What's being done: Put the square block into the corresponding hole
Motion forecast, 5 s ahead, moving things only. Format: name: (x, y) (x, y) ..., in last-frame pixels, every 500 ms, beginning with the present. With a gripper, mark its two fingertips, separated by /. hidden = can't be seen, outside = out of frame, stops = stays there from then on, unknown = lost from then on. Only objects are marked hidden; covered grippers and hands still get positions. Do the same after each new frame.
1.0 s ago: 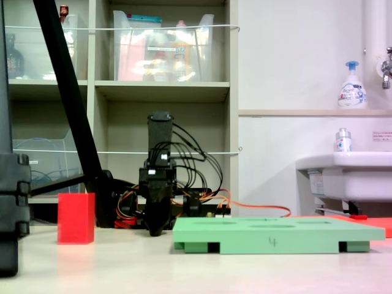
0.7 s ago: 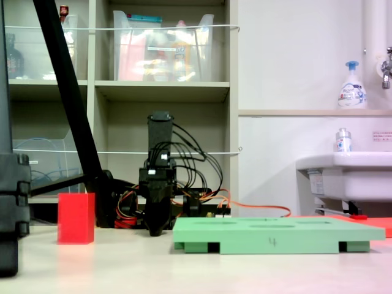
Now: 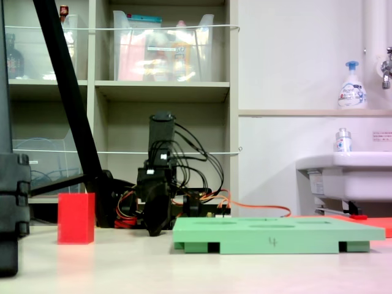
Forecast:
red square block: (76, 219) (76, 219) (76, 219) (76, 219) (76, 219) (76, 219) (76, 219) (83, 217) (86, 216) (97, 214) (178, 171)
gripper: (160, 261)/(161, 241) (143, 260)/(151, 242) (140, 231)/(150, 225) (134, 175)/(147, 169) (123, 174)/(130, 173) (115, 188)/(121, 193) (114, 196)/(120, 206) (113, 212)/(115, 220) (115, 213)/(117, 221) (120, 204)/(126, 211) (167, 175)/(195, 173)

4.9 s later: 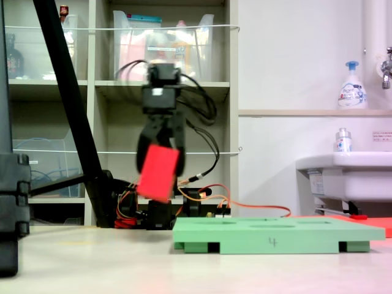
red square block: (158, 173) (256, 163) (293, 184) (305, 193) (312, 202) (315, 213) (315, 219) stops
gripper: (153, 179)/(177, 178) (227, 173)/(258, 171) (260, 192)/(289, 191) (269, 203)/(299, 201) (279, 214)/(309, 211) (279, 228)/(310, 225) (261, 216)/(318, 207) (207, 135)/(262, 112) (156, 154)/(172, 136) (161, 228)/(165, 196) (161, 260)/(163, 237)

